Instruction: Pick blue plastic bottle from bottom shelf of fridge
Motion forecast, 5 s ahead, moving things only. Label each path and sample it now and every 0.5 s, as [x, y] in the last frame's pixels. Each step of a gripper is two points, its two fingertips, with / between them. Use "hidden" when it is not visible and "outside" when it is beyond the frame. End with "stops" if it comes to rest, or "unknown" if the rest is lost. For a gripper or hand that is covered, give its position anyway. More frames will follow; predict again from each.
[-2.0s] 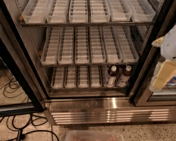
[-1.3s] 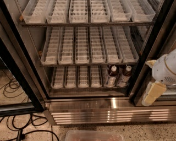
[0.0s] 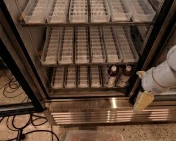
robot gripper: [136, 112]/[137, 73] [129, 114]/[133, 78] [122, 116]/[129, 83] [115, 118]/[125, 87] [113, 119]/[121, 88] [110, 119]/[120, 90] [107, 117]/[120, 90] [104, 114]/[121, 89] [101, 111]/[121, 87] [99, 109]/[123, 87] [98, 106]/[123, 87]

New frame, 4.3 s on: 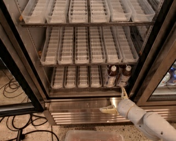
robot gripper: [100, 110]/[122, 87] [98, 107]/[123, 87] [97, 104]/[124, 87] [96, 104]/[124, 87] [95, 103]/[123, 87] [96, 99]/[123, 83] [96, 92]/[120, 80] [98, 88]/[118, 80] [100, 85]/[117, 79] [102, 83]/[116, 78] [103, 82]/[116, 78]

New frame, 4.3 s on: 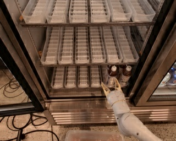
robot gripper: [102, 83]/[115, 78] [103, 82]/[116, 78] [104, 81]/[117, 77] [104, 80]/[117, 76] [104, 79]/[117, 75] [104, 78]/[117, 75] [104, 78]/[117, 75] [104, 78]/[117, 75] [104, 78]/[117, 75] [104, 79]/[117, 76] [105, 80]/[118, 76]

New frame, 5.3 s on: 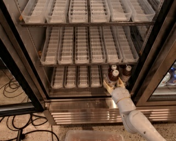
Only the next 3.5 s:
brown bottle with blue label and white cap: [112, 80] [112, 83] [113, 85] [113, 86] [116, 93] [122, 106] [126, 118] [127, 124]
robot gripper: [104, 81]/[119, 78] [105, 84]/[120, 81] [105, 87]/[120, 83] [106, 89]/[121, 83] [109, 97]/[123, 90] [115, 111]/[129, 102] [120, 124]/[134, 113] [121, 130]/[135, 118]

